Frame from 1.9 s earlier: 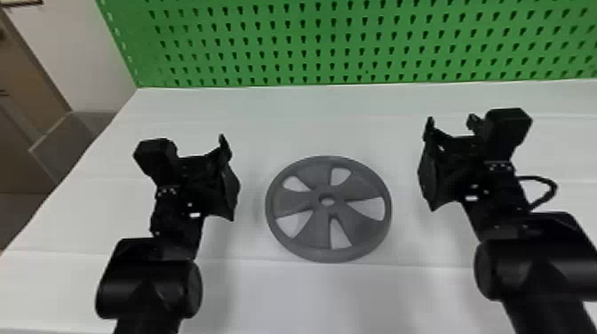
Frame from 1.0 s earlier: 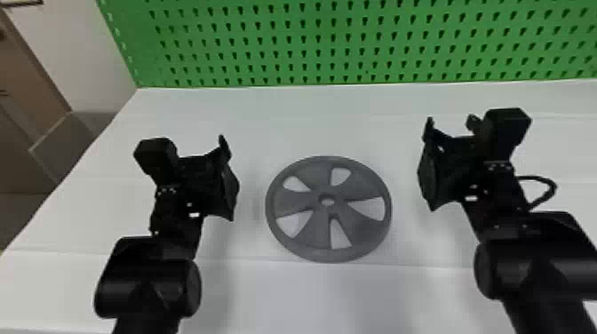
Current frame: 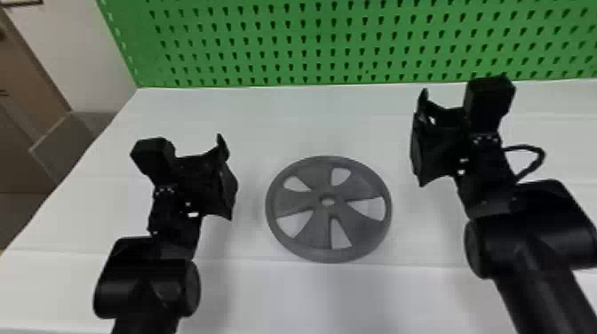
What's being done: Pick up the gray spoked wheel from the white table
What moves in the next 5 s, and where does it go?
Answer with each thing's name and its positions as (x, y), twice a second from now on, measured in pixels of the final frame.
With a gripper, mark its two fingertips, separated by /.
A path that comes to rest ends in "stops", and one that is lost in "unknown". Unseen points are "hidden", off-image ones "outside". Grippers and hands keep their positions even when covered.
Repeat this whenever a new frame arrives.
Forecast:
robot's left gripper: (178, 143)/(224, 137) (176, 143)/(222, 137) (177, 142)/(223, 136) (184, 135)/(230, 131) (190, 127)/(236, 125) (195, 123)/(242, 122) (199, 123)/(246, 122) stops
robot's right gripper: (430, 91)/(469, 86) (428, 102)/(466, 96) (416, 116)/(450, 113) (422, 141)/(454, 138) (424, 168)/(456, 165) (427, 183)/(458, 183) (431, 199)/(463, 199) (438, 206)/(470, 202) (437, 206)/(469, 202) (431, 206)/(463, 200) (424, 200)/(457, 194)

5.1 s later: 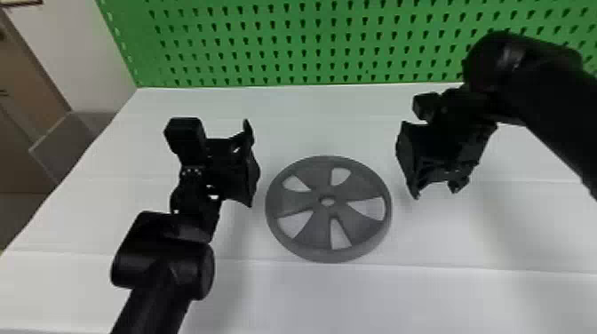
robot's left gripper: (203, 122)/(249, 122) (201, 124)/(248, 124) (201, 124)/(248, 124) (200, 124)/(247, 124) (200, 123)/(247, 124) (200, 123)/(247, 123) (201, 121)/(247, 121) (198, 119)/(245, 119) (198, 116)/(245, 116) stops
robot's right gripper: (420, 200)/(452, 193) (399, 196)/(431, 189) (387, 194)/(418, 189) (388, 196)/(421, 192) (370, 198)/(403, 199) (372, 196)/(404, 200) (374, 195)/(406, 199) (380, 200)/(411, 204) (382, 206)/(412, 209) (378, 213)/(408, 216) (376, 215)/(405, 217)

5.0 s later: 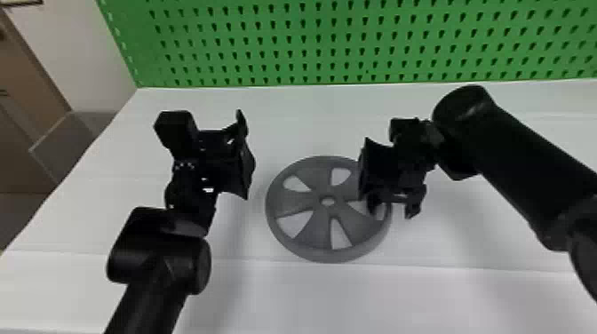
gray spoked wheel: (328, 207) (328, 207) (328, 208) (326, 214) (326, 210) (322, 194) (319, 178) (321, 169) (330, 152) (351, 123) (364, 98)
robot's left gripper: (195, 114)/(243, 113) (196, 113)/(243, 112) (196, 113)/(243, 112) (195, 113)/(243, 112) (195, 113)/(242, 112) (193, 115)/(241, 114) (191, 116)/(238, 114) (189, 116)/(237, 114) (189, 117)/(237, 115) (187, 118)/(235, 116) (178, 119)/(226, 115)
robot's right gripper: (376, 215)/(405, 217) (380, 216)/(400, 217) (383, 217)/(394, 218) (386, 218)/(391, 218) (386, 217)/(390, 218) (382, 201)/(386, 201) (381, 176)/(386, 176) (384, 162)/(388, 162) (389, 158)/(394, 158) (418, 132)/(423, 132) (429, 97)/(434, 97)

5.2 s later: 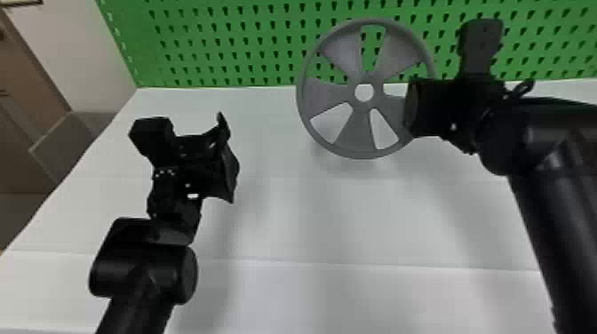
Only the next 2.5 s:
gray spoked wheel: (367, 90) (375, 88) (384, 86) (385, 91) (384, 98) (383, 103)
robot's left gripper: (175, 120)/(224, 115) (171, 121)/(219, 117) (172, 126)/(220, 121) (178, 128)/(225, 123) (185, 123)/(233, 120) (187, 123)/(235, 120)
robot's right gripper: (432, 92)/(437, 93) (441, 89)/(446, 89) (456, 92)/(462, 92) (464, 103)/(470, 103) (455, 111)/(461, 111) (454, 110)/(459, 110)

